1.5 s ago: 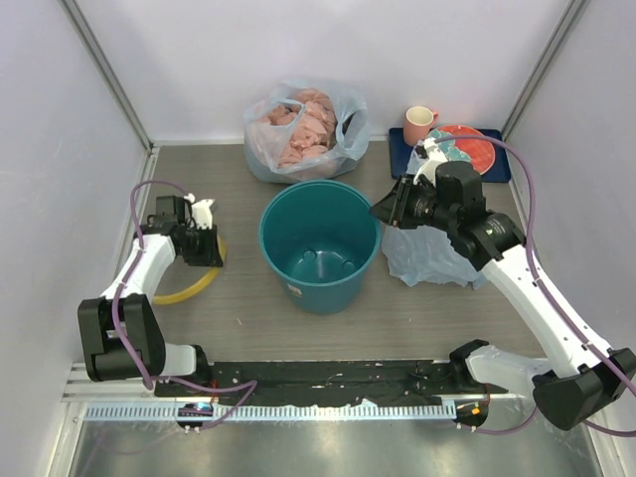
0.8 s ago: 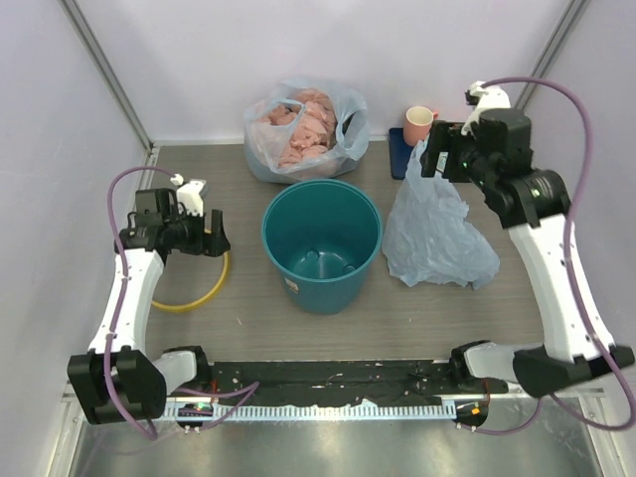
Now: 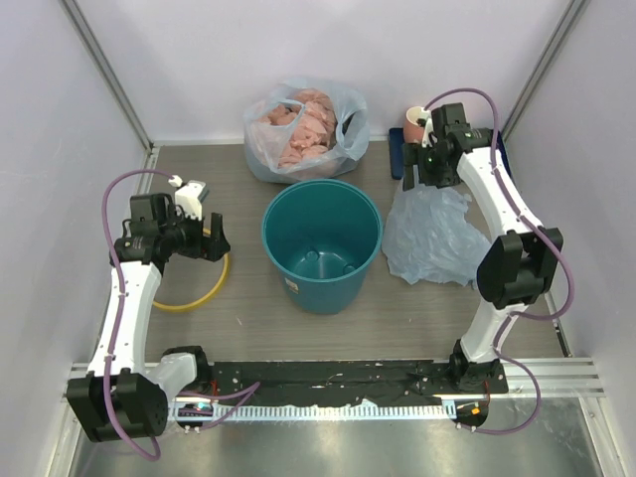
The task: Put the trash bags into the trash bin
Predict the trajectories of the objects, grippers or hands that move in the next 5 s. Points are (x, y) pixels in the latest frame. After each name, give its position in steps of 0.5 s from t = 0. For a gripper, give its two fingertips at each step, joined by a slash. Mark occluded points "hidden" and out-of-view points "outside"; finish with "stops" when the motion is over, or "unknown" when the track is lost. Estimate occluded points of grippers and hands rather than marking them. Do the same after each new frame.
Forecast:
empty light blue plastic bag: (435, 231) (436, 168) (437, 105) (388, 117) (344, 145) (331, 167) (330, 198) (327, 206) (325, 210) stops
robot's left gripper: (201, 239)/(229, 246) (206, 234)/(232, 241) (212, 198)/(237, 206) (215, 164)/(239, 186) (225, 168)/(245, 188) (283, 204)/(290, 215) (291, 230)/(306, 250) (268, 230)/(278, 249) (275, 233)/(283, 247) (253, 210)/(271, 227) (251, 201)/(270, 218)
robot's right gripper: (406, 189)/(435, 187) (422, 169)/(422, 169) (476, 51)/(476, 51) (381, 48)/(381, 48) (349, 89)/(349, 89) (342, 124)/(342, 124) (344, 168)/(344, 168) (322, 199)/(322, 199) (316, 231)/(316, 231) (301, 258)/(308, 242) (325, 237)/(346, 204)

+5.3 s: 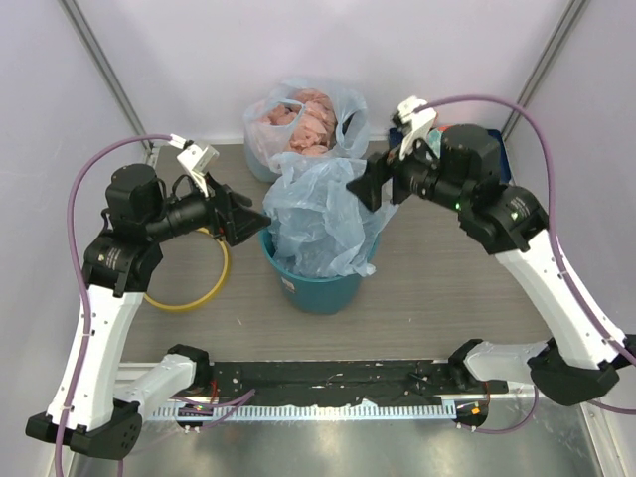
robot's left gripper: (252, 201)/(270, 217) (251, 202)/(270, 217) (242, 204)/(258, 210) (250, 238)/(261, 238) (262, 245)/(268, 241) (266, 257)/(269, 255) (269, 261)/(269, 261) (264, 253)/(264, 253) (251, 238)/(262, 250) (279, 248)/(292, 258) (259, 253)/(259, 253)
robot's right gripper: (347, 186)/(375, 165) (341, 173)/(348, 170) (293, 222)/(293, 222) (263, 268)/(263, 268) (255, 276)/(255, 276) (256, 280)/(256, 280) (254, 281)/(258, 261) (285, 247)/(295, 222) (353, 178)/(382, 163) (385, 187)/(413, 185) (380, 205)/(380, 205)

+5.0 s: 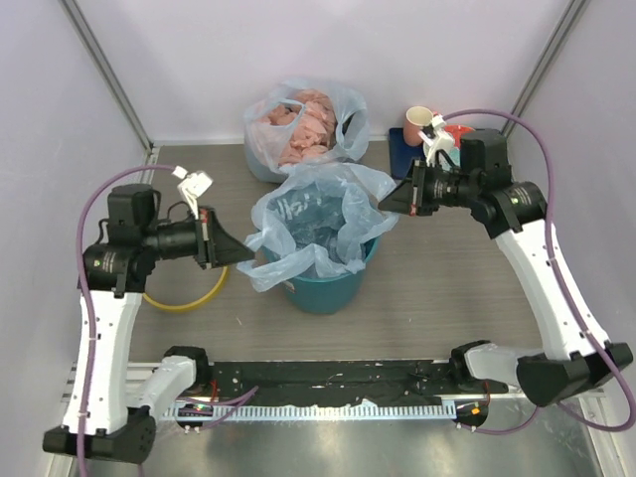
robot's left gripper: (255, 253)/(255, 253) (238, 261)/(238, 261) (231, 259)/(231, 259) (201, 214)/(227, 230) (211, 174)/(235, 196) (254, 176)/(273, 205) (268, 181)/(271, 186) (261, 180)/(261, 180) (262, 208)/(262, 209) (217, 162)/(240, 180) (273, 230)/(284, 261)
robot's right gripper: (380, 206)/(380, 206) (385, 234)/(385, 234) (394, 236)/(394, 236) (388, 205)/(410, 199) (379, 187)/(400, 181) (382, 185)/(397, 180) (386, 187)/(392, 185) (387, 186)/(387, 186) (386, 208)/(386, 208) (396, 179)/(417, 175) (396, 213)/(419, 214)

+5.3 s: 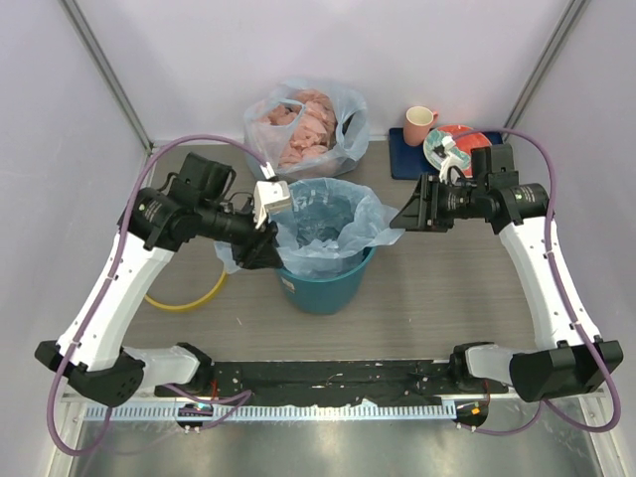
robot's left gripper: (280, 251)/(283, 264) (272, 305)/(272, 306) (268, 297)/(269, 297) (230, 271)/(243, 297) (209, 252)/(226, 256) (231, 262)/(239, 263) (238, 268)/(238, 268) (237, 278)/(237, 278) (190, 220)/(216, 216) (220, 237)/(240, 237) (226, 244)/(245, 241)
robot's right gripper: (392, 225)/(403, 227) (395, 248)/(395, 248) (395, 265)/(395, 265) (402, 240)/(420, 241) (402, 230)/(419, 237) (384, 246)/(392, 248) (390, 262)/(390, 262) (395, 271)/(395, 271) (402, 229)/(428, 225) (337, 184)/(350, 166) (313, 239)/(316, 234)

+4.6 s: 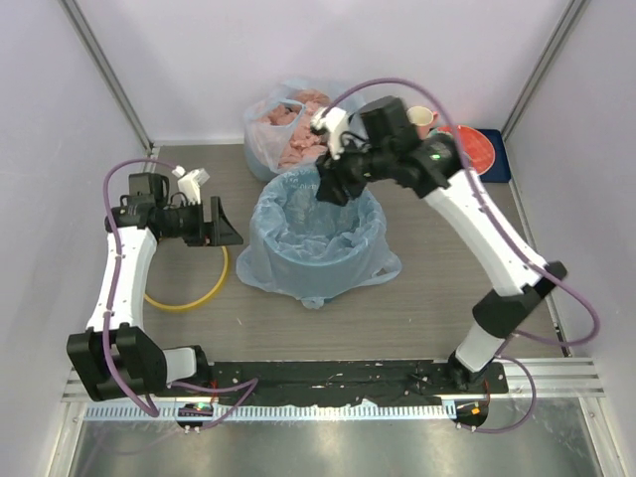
empty light blue plastic bag: (317, 238) (314, 238) (315, 232) stops
robot's left gripper: (223, 240)/(242, 239) (228, 244)/(246, 240) (231, 245)/(248, 241) (226, 237)/(245, 233) (185, 164)/(218, 171) (302, 200)/(315, 222) (291, 247)/(295, 258) (283, 269)/(288, 283) (284, 268)/(291, 292) (282, 264)/(289, 289) (287, 253)/(294, 278)
robot's right gripper: (318, 197)/(326, 184) (318, 247)/(321, 242) (323, 263)/(323, 262) (324, 272)/(325, 272) (310, 236)/(313, 231) (368, 163)/(393, 153) (382, 171)/(410, 167) (382, 172)/(409, 168) (381, 178)/(407, 174) stops

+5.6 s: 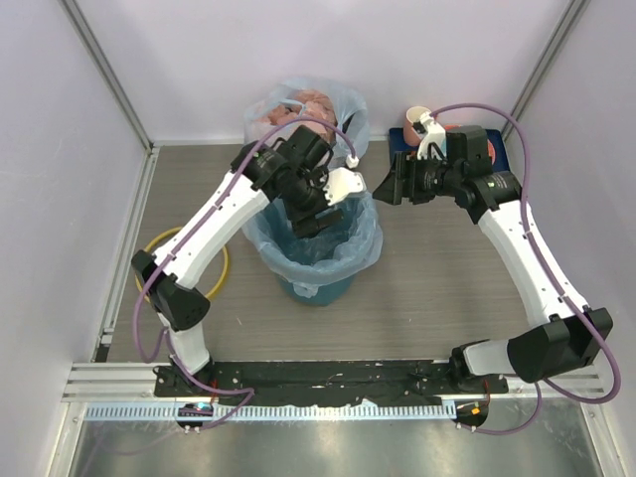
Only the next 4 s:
robot's left gripper: (305, 208)/(314, 234) (277, 186)/(282, 194) (280, 180)/(289, 189) (284, 178)/(285, 179) (284, 174)/(284, 174) (283, 173)/(283, 173) (276, 177)/(277, 177) (275, 187)/(275, 187) (228, 164)/(246, 160)
robot's right gripper: (375, 195)/(395, 192) (373, 198)/(389, 196) (371, 200)/(386, 197) (370, 201)/(386, 197) (372, 203)/(383, 200) (369, 201)/(386, 197) (361, 192)/(381, 185) (350, 198)/(366, 189) (359, 189)/(364, 185)

